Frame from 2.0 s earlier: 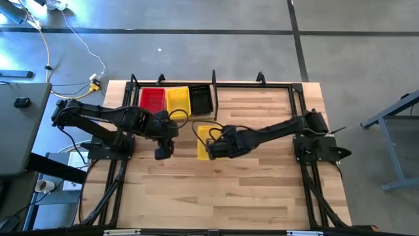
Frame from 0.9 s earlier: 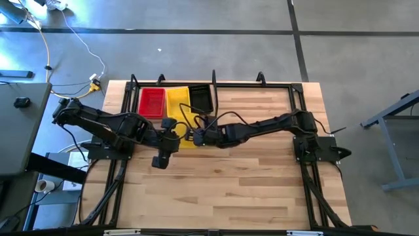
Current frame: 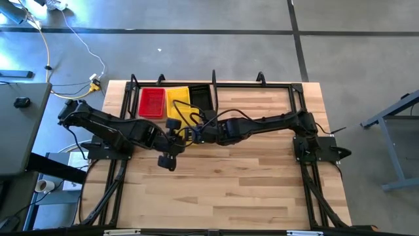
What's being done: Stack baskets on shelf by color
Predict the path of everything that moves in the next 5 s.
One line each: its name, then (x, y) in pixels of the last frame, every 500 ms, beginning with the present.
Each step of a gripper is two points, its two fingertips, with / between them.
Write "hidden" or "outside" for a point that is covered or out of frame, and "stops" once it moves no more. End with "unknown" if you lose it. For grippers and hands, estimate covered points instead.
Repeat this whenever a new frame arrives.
yellow plastic basket: (187, 127) (187, 126) (181, 110) (177, 101) stops
robot's left gripper: (182, 143)/(182, 145) (180, 142)/(180, 142) (177, 130)/(177, 130) (174, 115)/(174, 115) (176, 113)/(176, 113) (175, 114)/(175, 114) (176, 114)/(176, 114) (175, 112)/(175, 115) (174, 107)/(175, 113) (180, 111)/(180, 117) (176, 110)/(177, 116)
robot's right gripper: (196, 128)/(196, 128) (194, 127)/(196, 127) (198, 116)/(203, 115) (212, 91)/(217, 89) (225, 72)/(230, 69) stops

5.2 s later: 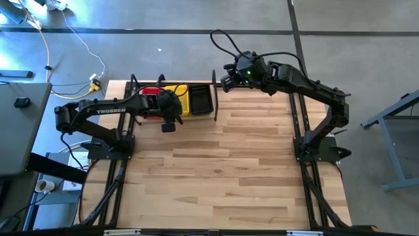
robot's left gripper: (175, 109)/(176, 115) (172, 111)/(172, 115) (169, 112)/(170, 115) (169, 114)/(170, 117) (170, 116)/(170, 119) (173, 112)/(174, 115) (184, 101)/(185, 104) (200, 99)/(201, 102) (205, 104)/(206, 107) (207, 106)/(208, 109) (207, 109)/(208, 111)

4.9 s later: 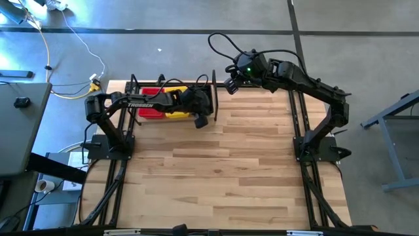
robot's left gripper: (208, 108)/(209, 111) (207, 109)/(208, 111) (208, 108)/(209, 111) (203, 101)/(204, 104) (189, 90)/(191, 93) (179, 85)/(181, 88) (176, 85)/(178, 89) (177, 85)/(178, 89) (175, 81)/(177, 84) (172, 75)/(174, 78) (172, 75)/(174, 78)
robot's right gripper: (230, 71)/(235, 68) (230, 71)/(235, 67) (230, 71)/(235, 67) (229, 73)/(234, 69) (235, 64)/(240, 61) (242, 69)/(247, 68) (235, 87)/(239, 88) (225, 89)/(228, 91) (225, 85)/(227, 87) (219, 85)/(221, 87) (216, 90)/(219, 92)

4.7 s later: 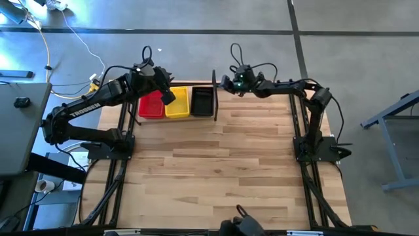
robot's left gripper: (171, 75)/(173, 78) (172, 75)/(174, 78) (172, 75)/(174, 78) (172, 75)/(174, 78) (171, 88)/(172, 91) (165, 99)/(166, 102) (158, 106)/(160, 109) (157, 111)/(158, 113) (156, 108)/(156, 110) (160, 110)/(161, 112) (160, 109)/(161, 111)
robot's right gripper: (218, 86)/(221, 88) (215, 92)/(218, 94) (213, 94)/(216, 95) (213, 93)/(216, 94) (224, 89)/(228, 90) (240, 84)/(245, 85) (238, 88)/(243, 88) (250, 80)/(254, 80) (277, 73)/(281, 72) (280, 90)/(283, 89) (265, 109)/(266, 107)

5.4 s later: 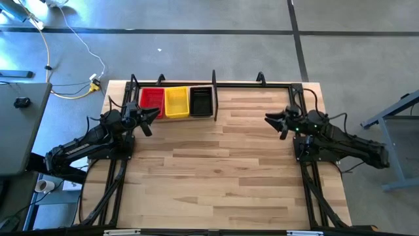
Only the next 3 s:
robot's right gripper: (264, 118)/(265, 115) (262, 126)/(262, 123) stops

